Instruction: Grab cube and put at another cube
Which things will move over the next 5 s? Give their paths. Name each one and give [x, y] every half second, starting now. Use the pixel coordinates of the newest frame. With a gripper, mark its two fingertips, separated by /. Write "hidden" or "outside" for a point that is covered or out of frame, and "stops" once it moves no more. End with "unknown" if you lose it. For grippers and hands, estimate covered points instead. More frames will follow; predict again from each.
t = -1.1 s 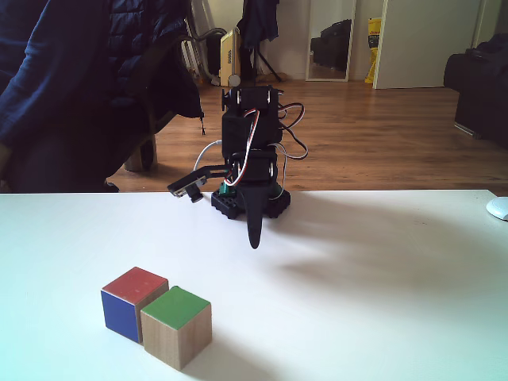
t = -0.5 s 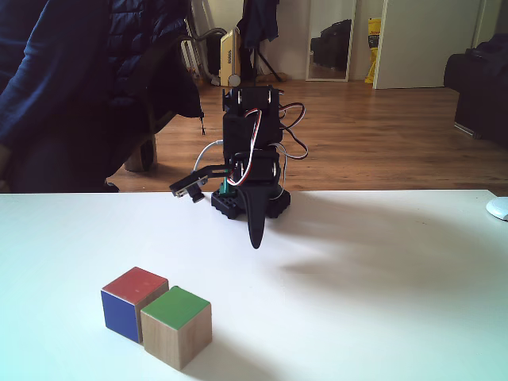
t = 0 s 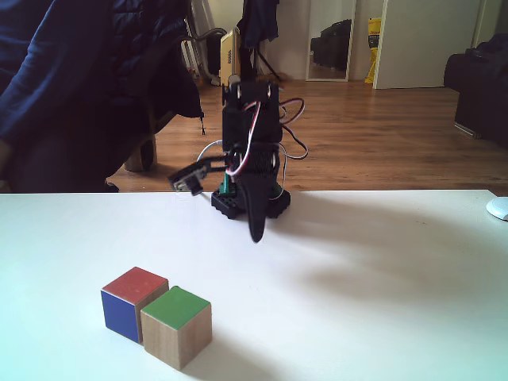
green-topped wooden cube: [177, 326] [177, 326] [177, 326] [177, 326] [177, 326] [177, 326] [177, 326] [181, 321] [182, 307] [191, 274] [187, 231]
gripper: [257, 245]/[258, 243] [278, 220]/[271, 212] [273, 239]/[253, 244] [243, 231]/[212, 242] [211, 261]/[161, 286] [204, 292]/[147, 326] [205, 314]/[152, 352] [202, 323]/[166, 349] [198, 323]/[164, 346] [221, 267]/[192, 283] [205, 239]/[173, 251]

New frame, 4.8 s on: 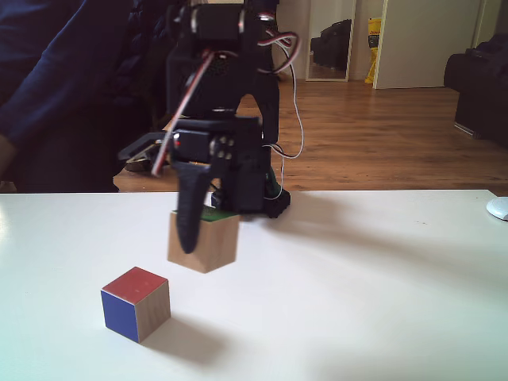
green-topped wooden cube: [203, 237] [162, 223] [135, 236] [134, 250] [142, 258] [143, 259] [142, 262] stops
gripper: [224, 241]/[195, 254] [183, 229]/[149, 239] [155, 239]/[118, 252] [153, 254]/[116, 270] [165, 261]/[130, 279] [165, 258]/[126, 277] [167, 252]/[114, 279] [194, 180]/[137, 187] [269, 75]/[252, 17] [281, 134]/[280, 86] [290, 198]/[292, 190]

